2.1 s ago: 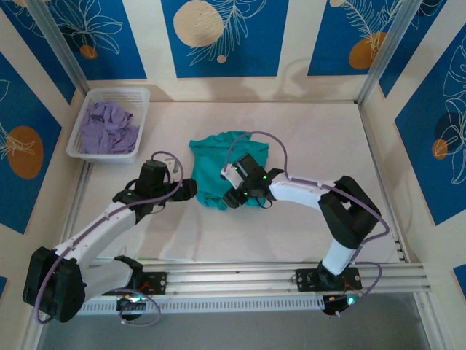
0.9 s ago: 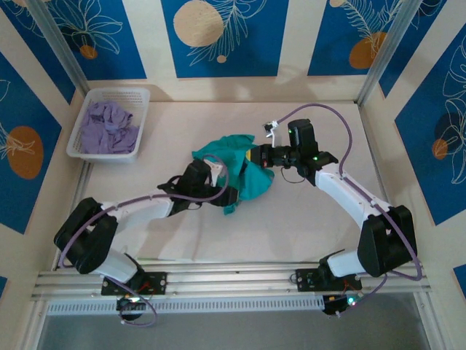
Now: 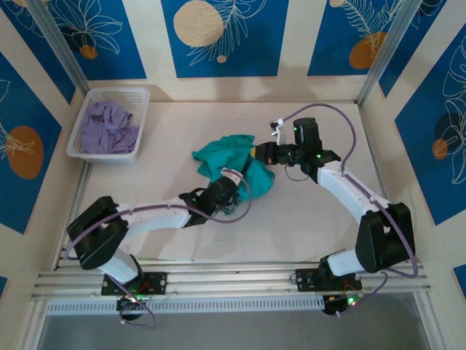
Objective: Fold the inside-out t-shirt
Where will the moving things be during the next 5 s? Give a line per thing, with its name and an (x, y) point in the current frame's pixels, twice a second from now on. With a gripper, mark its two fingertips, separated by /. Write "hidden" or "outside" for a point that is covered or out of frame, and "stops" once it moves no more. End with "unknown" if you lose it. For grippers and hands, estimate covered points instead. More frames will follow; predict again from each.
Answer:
teal t-shirt: (234, 168) (237, 171) (236, 183) (234, 191) (230, 189) stops
robot's left gripper: (229, 189)/(230, 190) (205, 150)/(205, 150) (209, 155)/(209, 155) (211, 156)/(211, 156) (194, 157)/(198, 157) (208, 166)/(218, 171) (226, 166)/(232, 169) (224, 159)/(232, 163) (229, 158)/(229, 158) stops
robot's right gripper: (252, 152)/(252, 152) (268, 130)/(268, 130) (259, 158)/(261, 158) (239, 173)/(251, 161) (236, 163)/(236, 163) (231, 157)/(231, 157) (233, 155)/(233, 155) (233, 156)/(233, 156) (238, 159)/(238, 159) (242, 163)/(252, 158) (230, 166)/(242, 161)

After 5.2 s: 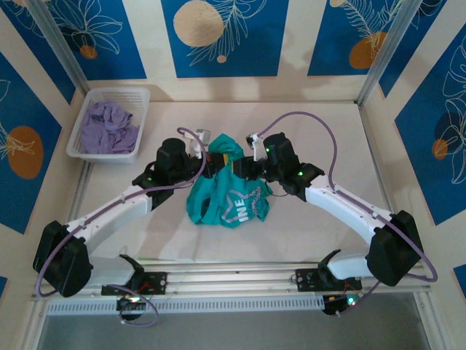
robot's left gripper: (227, 157)/(227, 157) (227, 158)/(227, 158) (222, 149)/(222, 149) (222, 149)/(222, 149) (219, 151)/(221, 150) (217, 163)/(225, 163) (224, 162)/(226, 162) (225, 148)/(225, 148) stops
robot's right gripper: (233, 164)/(239, 163) (246, 166)/(249, 165) (255, 171)/(264, 165) (232, 164)/(240, 160) (234, 161)/(235, 161) (236, 154)/(236, 154) (237, 165)/(237, 165) (244, 168)/(245, 167) (251, 165)/(259, 160) (231, 169)/(235, 164) (232, 170)/(235, 167)

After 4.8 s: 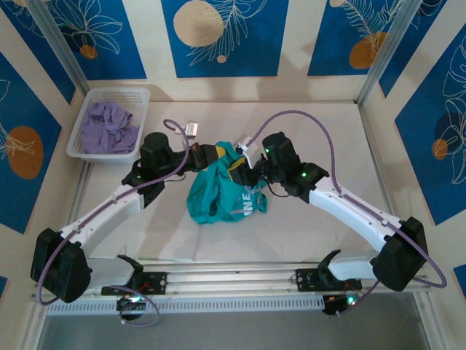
robot's left gripper: (223, 151)/(223, 151) (223, 151)/(223, 151) (221, 151)/(221, 151) (217, 150)/(217, 150) (219, 151)/(219, 151) (220, 152)/(220, 152) (208, 157)/(213, 157) (205, 154)/(218, 159) (218, 162)/(227, 170) (220, 164)/(230, 173) (232, 176)/(236, 179)
robot's right gripper: (229, 171)/(233, 167) (233, 169)/(233, 169) (239, 160)/(239, 160) (238, 188)/(239, 186) (233, 172)/(237, 166) (230, 162)/(230, 162) (234, 157)/(234, 157) (232, 160)/(232, 160) (236, 168)/(236, 168) (239, 164)/(239, 164) (241, 160)/(241, 160)

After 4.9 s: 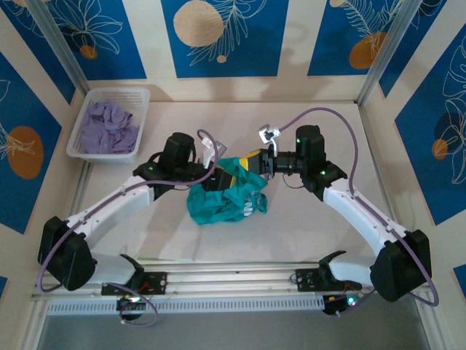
robot's right gripper: (240, 160)/(240, 160) (244, 159)/(244, 159) (244, 162)/(247, 158) (247, 172)/(249, 167) (240, 178)/(241, 175) (238, 176)/(238, 176) (241, 174)/(241, 174) (243, 175)/(243, 175) (242, 173)/(242, 172) stops

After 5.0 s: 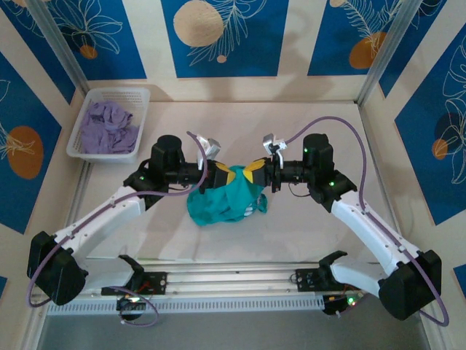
robot's left gripper: (235, 175)/(235, 175) (234, 174)/(236, 177) (233, 175)/(233, 175) (228, 169)/(228, 169) (225, 168)/(225, 168) (217, 159)/(217, 159) (212, 156)/(212, 156) (211, 155)/(211, 155) (208, 147)/(208, 147) (202, 157)/(210, 161) (195, 185)/(206, 186)
robot's right gripper: (244, 172)/(244, 171) (245, 172)/(245, 172) (251, 170)/(251, 170) (261, 163)/(261, 163) (243, 179)/(243, 179) (222, 195)/(223, 189) (245, 172)/(250, 166) (233, 187)/(234, 185) (225, 195)/(225, 195) (235, 182)/(235, 182) (233, 181)/(233, 181)

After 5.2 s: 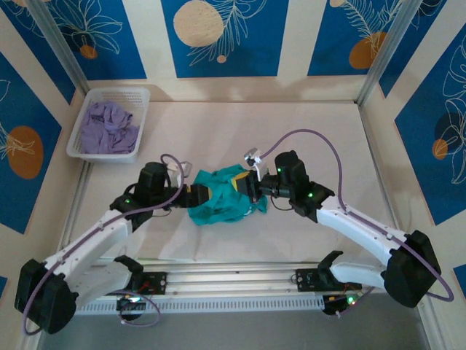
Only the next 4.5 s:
robot's left gripper: (202, 194)/(211, 193) (219, 194)/(219, 194) (206, 183)/(206, 183) (211, 184)/(211, 184) (212, 185)/(212, 185) (213, 184)/(213, 184) (213, 184)/(213, 184) (213, 184)/(213, 184) (210, 182)/(210, 182) (193, 169)/(202, 172)
robot's right gripper: (233, 180)/(233, 180) (236, 177)/(236, 177) (251, 178)/(251, 178) (247, 189)/(250, 187) (240, 193)/(246, 185) (227, 198)/(232, 188) (228, 191)/(231, 186) (230, 185)/(230, 185) (228, 182)/(228, 182) (210, 145)/(210, 145)

